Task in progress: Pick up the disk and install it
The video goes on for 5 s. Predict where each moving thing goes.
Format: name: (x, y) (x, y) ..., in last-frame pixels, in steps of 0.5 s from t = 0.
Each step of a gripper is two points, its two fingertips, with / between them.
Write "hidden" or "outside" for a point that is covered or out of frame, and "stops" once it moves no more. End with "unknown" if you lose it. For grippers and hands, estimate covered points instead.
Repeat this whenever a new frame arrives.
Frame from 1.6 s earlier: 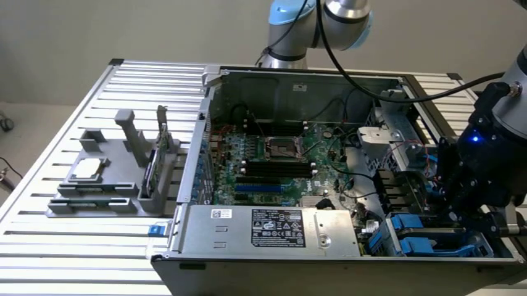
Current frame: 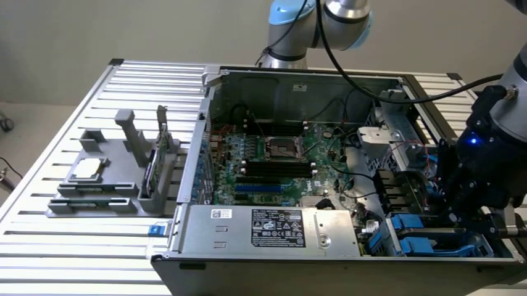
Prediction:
black robot gripper: (436, 209)/(446, 222) (435, 209)/(446, 223) (434, 210)/(445, 223) (434, 210)/(445, 224) (436, 207)/(449, 224) (439, 202)/(453, 221) (443, 196)/(457, 215) (447, 191)/(462, 208) (446, 188)/(461, 205) (438, 188)/(452, 204) (429, 188)/(443, 204)

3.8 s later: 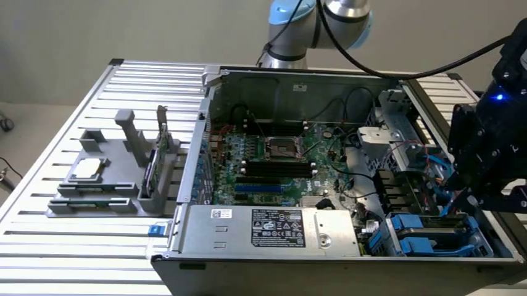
black robot gripper: (450, 187)/(464, 205) (441, 188)/(455, 204) (433, 188)/(446, 204) (424, 188)/(437, 203) (418, 188)/(430, 203) (420, 188)/(433, 202) (422, 187)/(435, 201) (424, 186)/(437, 201) (427, 186)/(440, 200) stops

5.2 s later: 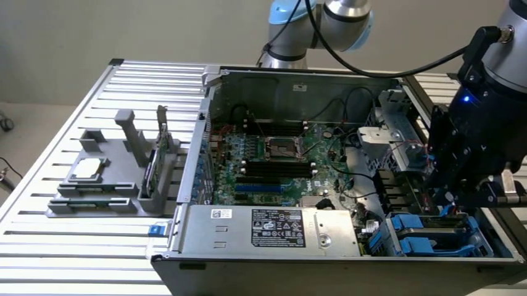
black robot gripper: (430, 189)/(443, 202) (430, 190)/(444, 203) (430, 192)/(443, 205) (429, 193)/(443, 206) (429, 194)/(442, 206) (428, 195)/(440, 205) (428, 197)/(439, 206) (428, 197)/(438, 206) stops

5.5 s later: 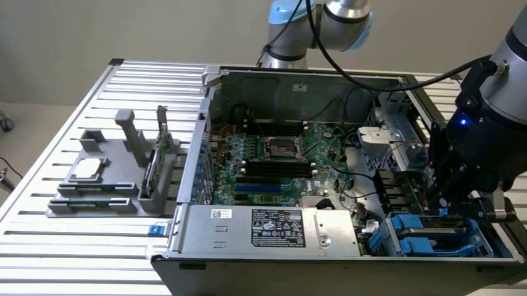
black robot gripper: (428, 202)/(437, 209) (427, 203)/(436, 210) (428, 205)/(437, 212) (429, 207)/(438, 214) (429, 209)/(438, 217) (429, 211)/(438, 219) (430, 213)/(439, 220) (430, 215)/(439, 222) (429, 216)/(438, 224) stops

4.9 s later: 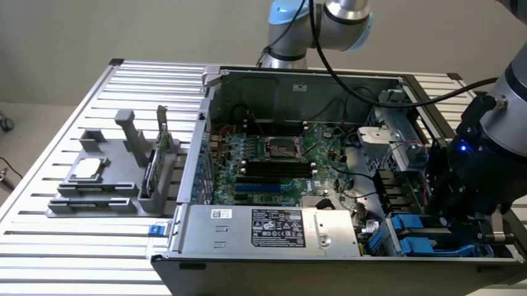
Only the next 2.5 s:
black robot gripper: (428, 220)/(437, 227) (428, 217)/(437, 225) (425, 214)/(434, 222) (421, 211)/(430, 219) (418, 208)/(427, 216) (414, 205)/(423, 213)

